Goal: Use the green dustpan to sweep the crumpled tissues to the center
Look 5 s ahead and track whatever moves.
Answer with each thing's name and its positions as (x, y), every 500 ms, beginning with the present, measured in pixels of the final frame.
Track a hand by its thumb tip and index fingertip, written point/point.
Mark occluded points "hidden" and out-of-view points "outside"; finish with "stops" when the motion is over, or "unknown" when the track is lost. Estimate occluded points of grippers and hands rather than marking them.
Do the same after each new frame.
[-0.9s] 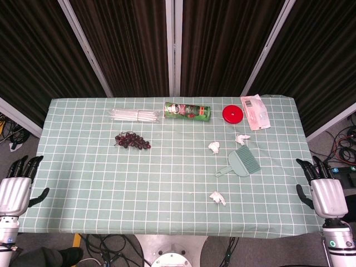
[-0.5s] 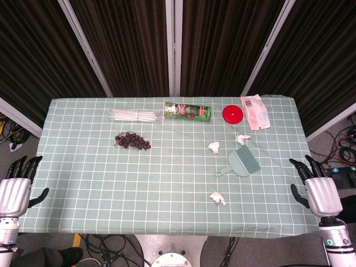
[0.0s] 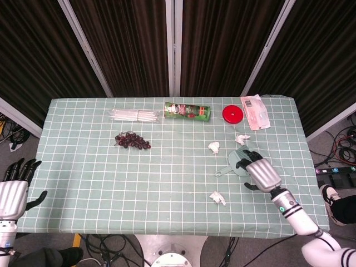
green hand brush: (241, 163) (241, 163) (241, 163) (241, 163) (241, 161) (237, 151) (219, 145) (195, 159) (192, 160) (233, 140) (234, 144)
crumpled white tissue: (214, 147) (214, 147) (214, 147) (214, 147) (214, 147) (214, 147) hidden hidden (175, 175) stops
right robot hand: (245, 184)/(236, 166) (234, 179)/(225, 166) (227, 177)/(217, 165) (225, 177)/(216, 166) (224, 173)/(217, 164) (221, 158)/(217, 150) (206, 146)/(202, 139) (185, 162)/(180, 156) (182, 164)/(177, 157) (221, 141)/(218, 134) (221, 144)/(219, 137)

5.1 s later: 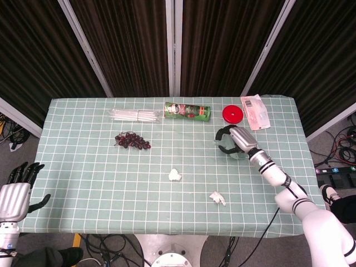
green hand brush: (232, 146) (204, 165) (180, 167) (193, 161) (224, 176) (226, 191) (214, 189) (197, 174) (187, 165) (206, 158) (240, 157)
crumpled white tissue: (217, 198) (217, 198) (217, 198) (217, 198) (217, 198) (217, 198) hidden (187, 179) stops
left robot hand: (50, 195)/(44, 165) (51, 196)/(46, 165) (51, 196)/(45, 166) (52, 195)/(47, 165) (54, 191)/(51, 161) (56, 191)/(52, 161) (55, 193)/(51, 163) stops
right robot hand: (219, 146)/(216, 139) (194, 169)/(189, 162) (170, 172)/(165, 165) (184, 166)/(181, 159) (217, 178)/(216, 170) (219, 192)/(219, 184) (206, 189)/(205, 181) (188, 175)/(188, 167) (178, 166)/(176, 158) (195, 161)/(194, 153) (227, 165)/(223, 157)

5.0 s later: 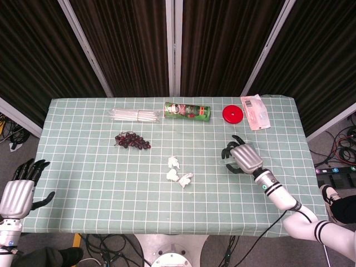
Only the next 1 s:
right robot hand: (227, 165)/(223, 157) (239, 168)/(229, 146) (299, 181)/(306, 150)

